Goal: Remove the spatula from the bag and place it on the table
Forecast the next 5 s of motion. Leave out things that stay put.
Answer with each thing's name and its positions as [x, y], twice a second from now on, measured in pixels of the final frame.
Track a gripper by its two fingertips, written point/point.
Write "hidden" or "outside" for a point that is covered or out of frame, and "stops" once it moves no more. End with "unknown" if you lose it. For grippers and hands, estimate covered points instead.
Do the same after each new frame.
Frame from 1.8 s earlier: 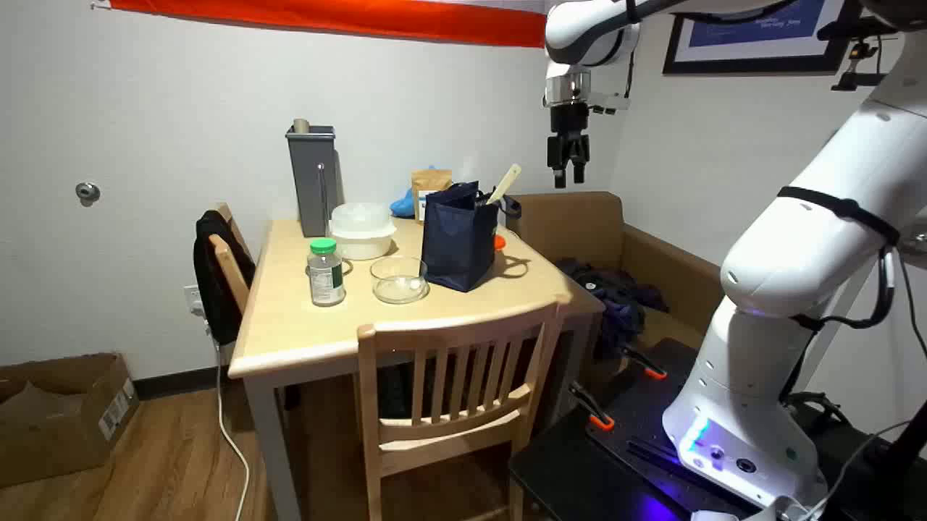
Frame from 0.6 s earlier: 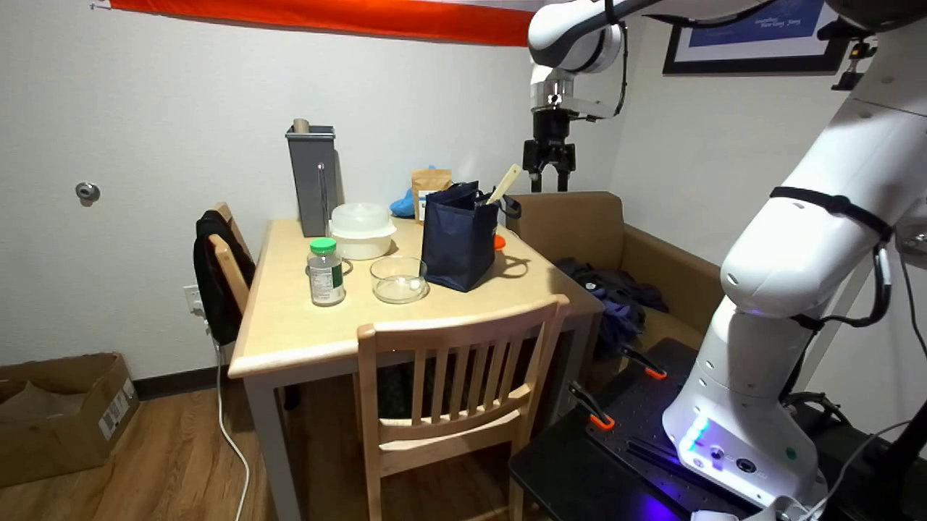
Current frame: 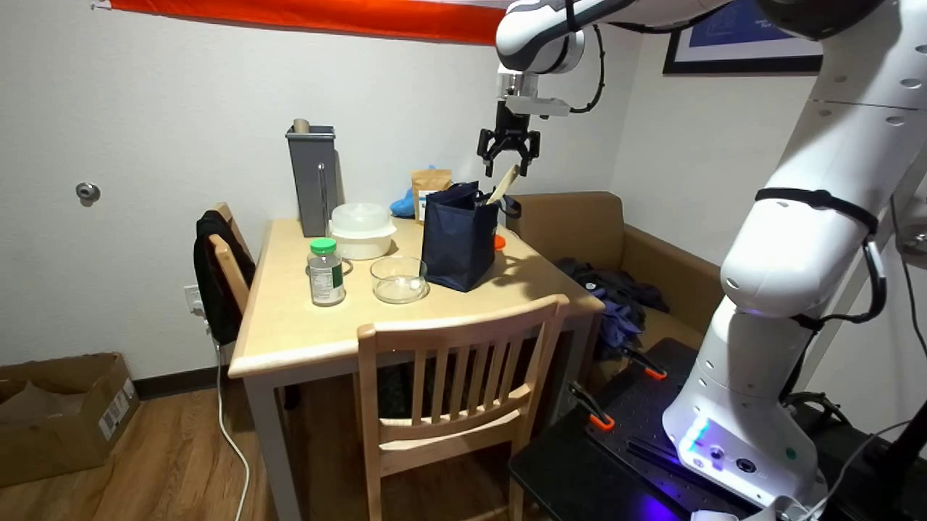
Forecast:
gripper: [521, 176]/[490, 176] [527, 163]/[494, 165] [540, 168]/[507, 170] [543, 171]/[511, 171] [535, 163]/[503, 162] [523, 174]/[491, 172] [523, 176]/[491, 174] [520, 182]/[489, 180] [517, 184]/[495, 182] [507, 183]/[503, 183] [503, 175]/[501, 175]

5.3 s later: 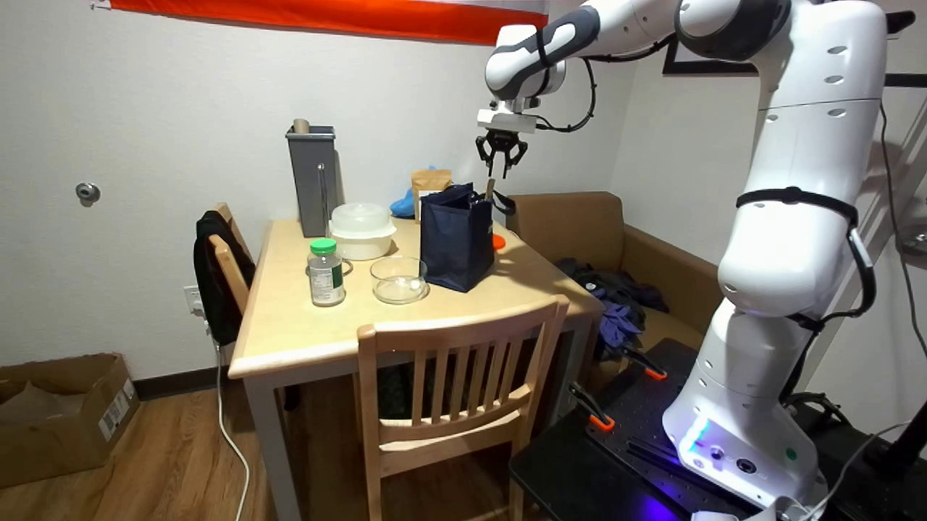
wooden spatula: [472, 226] [472, 226] [480, 224] [488, 208] [496, 188] [504, 168] [508, 145] [519, 123] [545, 127] [555, 165] [562, 208]
gripper: [504, 177]/[491, 175] [502, 183]/[478, 180] [496, 187]/[491, 187] [505, 182]/[501, 181] [514, 155]/[509, 154] [515, 124]/[511, 124] [519, 99]/[514, 99] [534, 75]/[530, 74] [555, 80]/[550, 79] [577, 117]/[572, 117] [570, 166]/[565, 166]

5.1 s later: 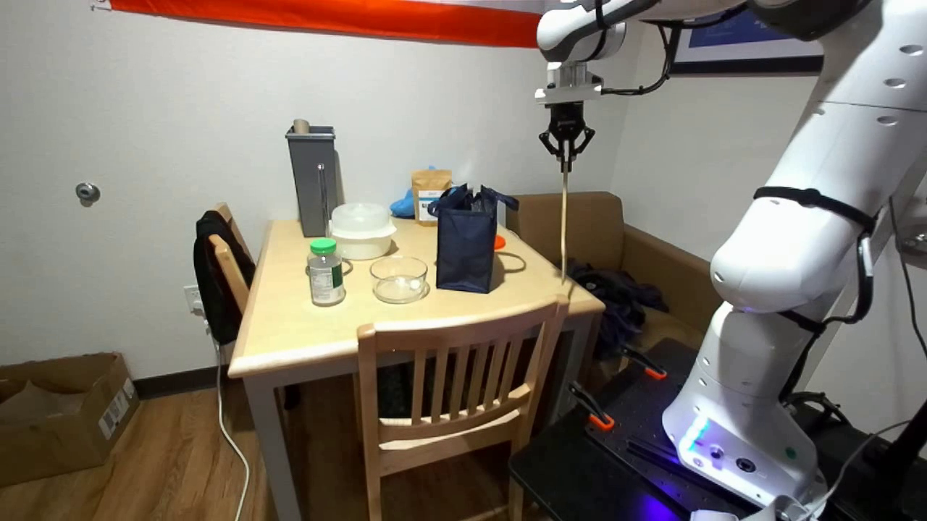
wooden spatula: [563, 214] [551, 225] [538, 235] [525, 245] [521, 251] [519, 259] [521, 267] [516, 274] [505, 277] stops
gripper: [569, 171]/[564, 171] [558, 191]/[553, 190] [546, 204]/[542, 202] [548, 209]/[545, 207] [544, 216]/[540, 213] [539, 232]/[535, 230] [539, 249]/[535, 247] [542, 251]/[538, 249] [536, 250]/[533, 249] [540, 254]/[537, 253] [543, 254]/[540, 254]

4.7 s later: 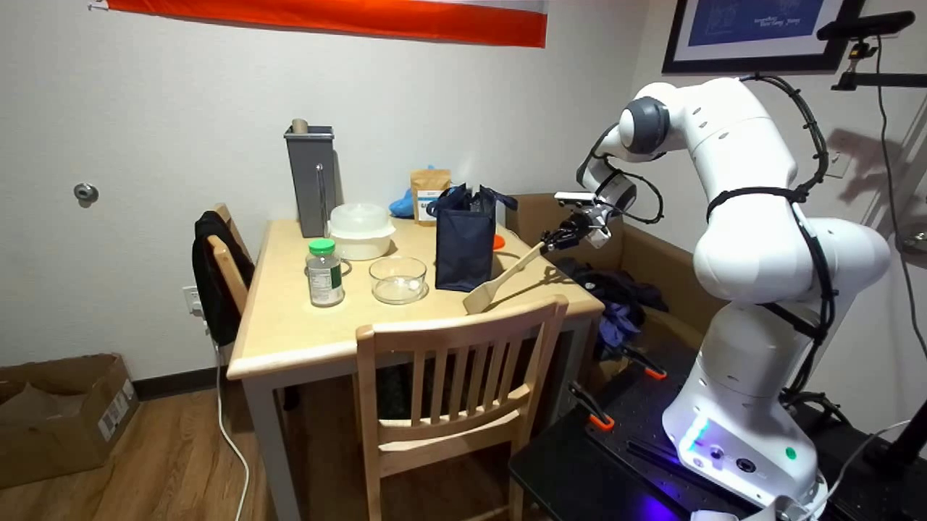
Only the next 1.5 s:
wooden spatula: [503, 279] [503, 279] [505, 289] [507, 300]

